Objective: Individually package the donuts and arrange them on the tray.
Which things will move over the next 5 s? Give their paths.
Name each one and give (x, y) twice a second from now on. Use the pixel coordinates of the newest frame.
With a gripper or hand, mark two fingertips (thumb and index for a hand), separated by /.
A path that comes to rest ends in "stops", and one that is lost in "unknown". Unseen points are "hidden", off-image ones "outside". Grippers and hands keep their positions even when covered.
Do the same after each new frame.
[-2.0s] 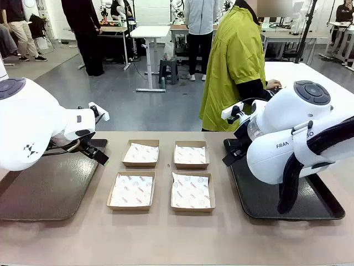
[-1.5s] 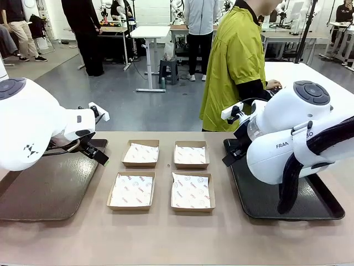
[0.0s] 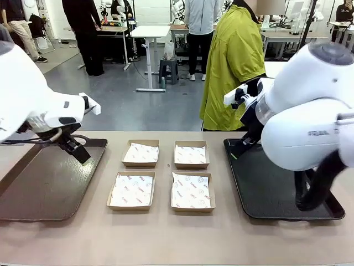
red glazed donut: hidden hidden (277, 86) (255, 91) (223, 93) (188, 92) (184, 102) (181, 105) (178, 108) (176, 112) (179, 110)
yellow sprinkled donut: hidden hidden (268, 93) (238, 94) (201, 94) (163, 91) (156, 100) (150, 103) (145, 107) (142, 112) (146, 110)
chocolate donut with white sprinkles: hidden hidden (249, 87) (224, 87) (191, 86) (160, 83) (157, 90) (152, 93) (146, 95) (143, 100) (147, 97)
chocolate donut with colored sprinkles: hidden hidden (258, 82) (240, 85) (212, 86) (183, 85) (183, 93) (179, 95) (175, 97) (173, 101) (176, 99)
small black serving tray: hidden hidden (265, 92) (242, 94) (209, 94) (174, 93) (170, 101) (166, 104) (161, 107) (158, 112) (162, 110)
hand on the left: outside outside (252, 93)/(250, 98) (219, 92)/(216, 97) (181, 89)/(178, 93) (144, 86)/(140, 90) (137, 93)/(133, 97) (130, 96)/(126, 101) (123, 99)/(118, 104) (119, 103)/(114, 109) (124, 101)/(119, 107)
hand on the right: outside outside (268, 81)/(273, 81) (256, 86)/(262, 89) (230, 89)/(237, 91) (201, 91)/(208, 93) (201, 101)/(209, 103) (201, 103)/(208, 105) (200, 104)/(207, 107) (199, 108)/(205, 111) (201, 106)/(207, 109)
robot's left gripper: (86, 163)/(68, 148) (79, 157)/(59, 141) (78, 133)/(58, 131) (56, 125)/(45, 140) (18, 136)/(18, 155) (5, 139)/(8, 160) stops
robot's right gripper: (254, 140)/(235, 155) (265, 135)/(245, 154) (269, 133)/(251, 134) (284, 132)/(283, 114) (314, 154)/(318, 135) (321, 158)/(325, 139) stops

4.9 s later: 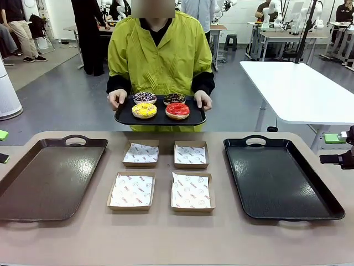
red glazed donut: (178, 111) (184, 107) (189, 103) (191, 101) stops
yellow sprinkled donut: (144, 110) (153, 106) (158, 102) (161, 100) stops
chocolate donut with white sprinkles: (145, 98) (153, 95) (159, 92) stops
chocolate donut with colored sprinkles: (174, 99) (181, 96) (186, 94) stops
small black serving tray: (160, 110) (168, 106) (174, 103) (176, 101) stops
hand on the left: (122, 102)/(117, 108) (132, 99)/(127, 104) (138, 97)/(134, 100) stops
hand on the right: (200, 107)/(206, 110) (206, 103)/(212, 106) (209, 100)/(216, 104) (211, 99)/(217, 103) stops
robot's right gripper: (321, 159)/(325, 140) (321, 159)/(324, 139) (282, 125)/(272, 104) (239, 154)/(215, 146) (233, 178)/(207, 176) (234, 173)/(208, 170) (234, 178)/(206, 177) (229, 189)/(200, 190) (220, 194)/(203, 194) (216, 194)/(205, 194) (211, 193)/(210, 193)

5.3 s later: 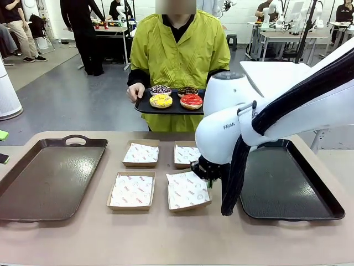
paper-lined cardboard box: (189, 191) (191, 149) (192, 120) (193, 118) (192, 116) (192, 116) (192, 116) (192, 117) (192, 118) (219, 118) (247, 129)
red glazed donut: (191, 102) (189, 101) (188, 100) (188, 99) (188, 100) (186, 96) (180, 90) (191, 109) (190, 116) (215, 117) (241, 128)
yellow sprinkled donut: (161, 101) (158, 100) (158, 100) (158, 100) (158, 101) (158, 103) (159, 104) (161, 107) (158, 104) (151, 103) (147, 104)
chocolate donut with white sprinkles: (160, 91) (159, 90) (158, 90) (158, 90) (158, 92) (158, 93) (158, 94) (158, 96) (157, 94) (151, 94) (147, 94)
chocolate donut with colored sprinkles: (188, 92) (186, 91) (185, 91) (185, 91) (185, 92) (185, 93) (185, 94) (186, 97) (185, 94) (179, 95) (174, 95)
small black serving tray: (176, 101) (174, 101) (173, 100) (173, 100) (173, 102) (173, 103) (174, 105) (175, 107) (173, 104) (166, 104) (162, 104)
hand on the left: (140, 97)/(136, 100) (138, 96)/(134, 100) (137, 97)/(133, 100) (149, 94)/(150, 95) (177, 95)/(186, 93) (185, 97)/(198, 93) (172, 91)/(186, 86) (193, 99)/(194, 109) (150, 84)/(147, 93) (131, 91)/(127, 96) (126, 99)/(122, 103)
robot's left gripper: (6, 140)/(8, 161) (6, 140)/(8, 161) (6, 140)/(8, 161) (6, 140)/(7, 161) (6, 140)/(7, 161) (6, 140)/(7, 161) (6, 140)/(7, 161) (6, 140)/(7, 161) (6, 140)/(7, 161) (16, 141)/(14, 162) (54, 137)/(39, 152)
robot's right gripper: (209, 188)/(209, 188) (214, 147)/(213, 147) (214, 115)/(214, 115) (213, 113)/(213, 113) (213, 111)/(213, 111) (213, 111)/(213, 111) (213, 111)/(213, 111) (213, 111)/(213, 111) (213, 111)/(213, 111) (229, 112)/(229, 112) (272, 118)/(272, 118)

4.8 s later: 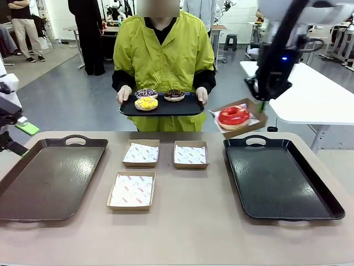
paper-lined cardboard box: (240, 118) (257, 145) (266, 160) (267, 163) (267, 163) (268, 164) (270, 169) (271, 177) (270, 183) (267, 187) (264, 187)
red glazed donut: (234, 117) (252, 144) (260, 159) (261, 162) (261, 162) (261, 163) (263, 167) (265, 176) (265, 181) (262, 186) (259, 186)
yellow sprinkled donut: (147, 104) (147, 104) (152, 103) (159, 102) (163, 102) stops
chocolate donut with white sprinkles: (147, 94) (147, 94) (151, 94) (158, 93) (161, 92) stops
chocolate donut with colored sprinkles: (174, 95) (175, 95) (179, 95) (186, 95) (189, 95) stops
small black serving tray: (161, 104) (162, 104) (167, 104) (174, 103) (178, 103) stops
hand on the left: (126, 99)/(122, 103) (126, 99)/(122, 103) (130, 99)/(126, 103) (136, 98)/(133, 102) (140, 97)/(137, 101) stops
hand on the right: (200, 100)/(204, 104) (201, 100)/(205, 103) (207, 100)/(210, 103) (214, 99)/(217, 103) stops
robot's left gripper: (36, 135)/(27, 154) (79, 141)/(57, 150) (103, 150)/(78, 150) (117, 171)/(90, 164) (121, 172)/(94, 167) (121, 172)/(94, 167) (124, 177)/(95, 175) (125, 183)/(97, 183) (126, 185)/(98, 185) (126, 187)/(99, 186) (128, 188)/(100, 187)
robot's right gripper: (261, 112)/(260, 112) (280, 135)/(279, 135) (291, 156)/(290, 156) (290, 157)/(290, 156) (290, 157)/(290, 157) (290, 157)/(290, 157) (293, 161)/(292, 161) (295, 174)/(295, 174) (293, 181)/(293, 181) (289, 185)/(288, 185) (285, 185)/(285, 185)

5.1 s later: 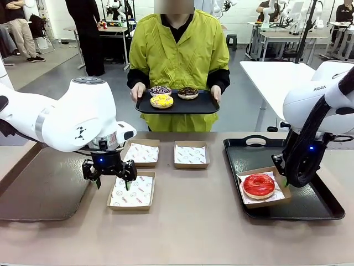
paper-lined cardboard box: (132, 191) (132, 191) (132, 191) (135, 188) (130, 173) (126, 154) (131, 122) (141, 110) (143, 111) stops
yellow sprinkled donut: (161, 101) (162, 101) (162, 101) (162, 101) (162, 101) (162, 100) (162, 98) (161, 98) (163, 96) (157, 95) (148, 109)
hand on the left: (139, 96)/(136, 100) (139, 97)/(136, 100) (139, 97)/(137, 101) (140, 97)/(137, 101) (140, 96)/(136, 100) (139, 95)/(136, 99) (144, 87)/(141, 95) (166, 81)/(162, 88) (169, 87)/(169, 94) (165, 86)/(165, 90) (162, 98)/(156, 103)
robot's left gripper: (128, 188)/(101, 187) (122, 193)/(110, 193) (120, 191)/(116, 191) (119, 190)/(117, 190) (118, 187)/(118, 187) (105, 149)/(105, 149) (112, 115)/(112, 115) (124, 107)/(124, 107) stops
robot's right gripper: (285, 185)/(285, 185) (296, 186)/(275, 182) (300, 185)/(273, 180) (302, 184)/(272, 179) (301, 182)/(272, 176) (325, 147)/(307, 127) (352, 144)/(348, 116) outside outside stops

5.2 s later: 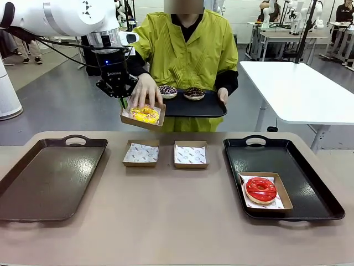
paper-lined cardboard box: (143, 113) (143, 113) (142, 112) (105, 107) (69, 127) (53, 145) (52, 153) (52, 154) (49, 161) (48, 170) (49, 175)
yellow sprinkled donut: (144, 115) (146, 116) (146, 114) (111, 108) (75, 130) (59, 150) (58, 157) (58, 158) (55, 167) (54, 175) (55, 180)
chocolate donut with white sprinkles: (166, 92) (165, 92) (156, 93) (153, 93) (155, 92) (159, 91) (163, 89) (162, 89) stops
chocolate donut with colored sprinkles: (194, 94) (193, 94) (184, 95) (181, 95) (183, 94) (187, 93) (189, 91) (189, 91) stops
small black serving tray: (184, 103) (183, 102) (174, 103) (170, 103) (172, 102) (176, 101) (178, 99) (177, 99) stops
hand on the left: (161, 103)/(153, 108) (141, 94)/(138, 97) (133, 93)/(130, 97) (131, 95)/(127, 98) (133, 95)/(129, 99) (137, 93)/(134, 97) (141, 92)/(138, 96) (140, 91)/(137, 95) (140, 90)/(137, 94) stops
hand on the right: (222, 100)/(225, 104) (221, 100)/(224, 104) (211, 101)/(215, 105) (209, 100)/(212, 104) (211, 99)/(214, 103) (215, 98)/(217, 101) (217, 96)/(220, 100) (216, 95)/(219, 99) outside outside outside
robot's left gripper: (125, 107)/(125, 107) (125, 107)/(125, 107) (125, 107)/(125, 107) (93, 97)/(93, 97) (46, 120)/(46, 120) (30, 142)/(30, 142) (31, 145)/(31, 145) (31, 145)/(31, 145) (27, 154)/(27, 154) (29, 163)/(28, 163) (30, 171)/(30, 171)
robot's right gripper: outside outside outside (330, 114)/(323, 90) (275, 91)/(257, 75) (242, 111)/(222, 101) (240, 113)/(219, 104) (240, 113)/(219, 105) (227, 129)/(203, 128) (222, 145)/(199, 145) (217, 150)/(195, 149)

